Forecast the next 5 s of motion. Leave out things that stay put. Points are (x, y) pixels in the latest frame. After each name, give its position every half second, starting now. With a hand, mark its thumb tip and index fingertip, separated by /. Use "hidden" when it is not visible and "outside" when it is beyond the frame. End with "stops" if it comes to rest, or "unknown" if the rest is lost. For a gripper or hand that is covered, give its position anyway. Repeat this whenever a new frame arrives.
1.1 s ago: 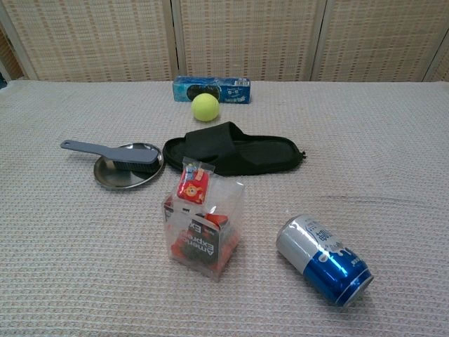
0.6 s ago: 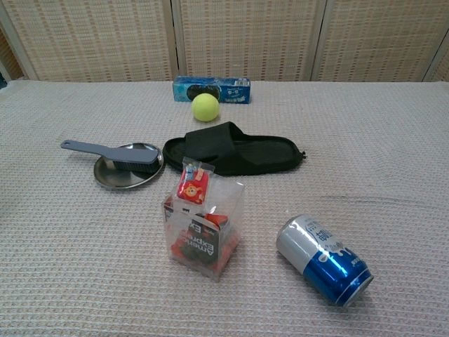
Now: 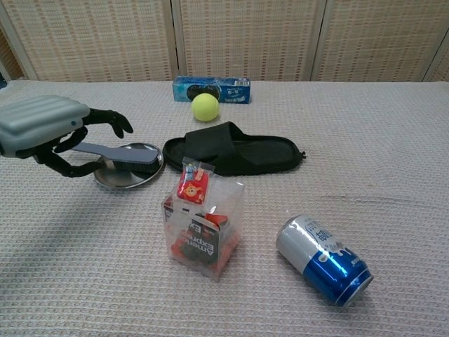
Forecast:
grey shoe brush: (116, 155) (116, 155) (116, 155) (115, 156) (115, 153) (116, 133) (133, 117) (152, 116) (176, 128) (175, 138) (164, 141)
left robot hand: (102, 164)/(131, 131) (113, 168)/(144, 137) (115, 168)/(139, 145) (118, 166)/(134, 147) (120, 162)/(134, 144) (121, 139)/(135, 122) (140, 124)/(152, 106) (157, 122)/(170, 103) (178, 138)/(193, 116) (179, 146)/(194, 124) (169, 150)/(185, 126)
right robot hand: outside outside outside outside outside (428, 149)/(381, 103) (327, 149)/(291, 124) (309, 168)/(276, 147) (307, 171)/(273, 150) (309, 168)/(274, 148) (311, 166)/(276, 145)

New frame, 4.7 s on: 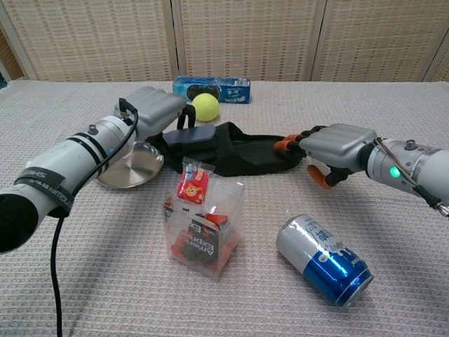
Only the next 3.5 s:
grey shoe brush: (171, 140) (160, 141) (170, 140) (168, 143) (157, 145) (130, 146) (110, 154) (104, 160)
left robot hand: (175, 150)/(192, 126) (164, 150)/(180, 126) (174, 150)/(191, 126) (173, 152)/(191, 130) (163, 155)/(180, 133) (134, 156)/(152, 134) (111, 163)/(130, 143) (105, 166)/(136, 135)
right robot hand: (310, 167)/(275, 147) (312, 166)/(277, 145) (312, 164)/(277, 143) (314, 162)/(279, 141) (315, 145)/(279, 124) (321, 133)/(283, 110) (322, 128)/(284, 104) (327, 124)/(288, 99)

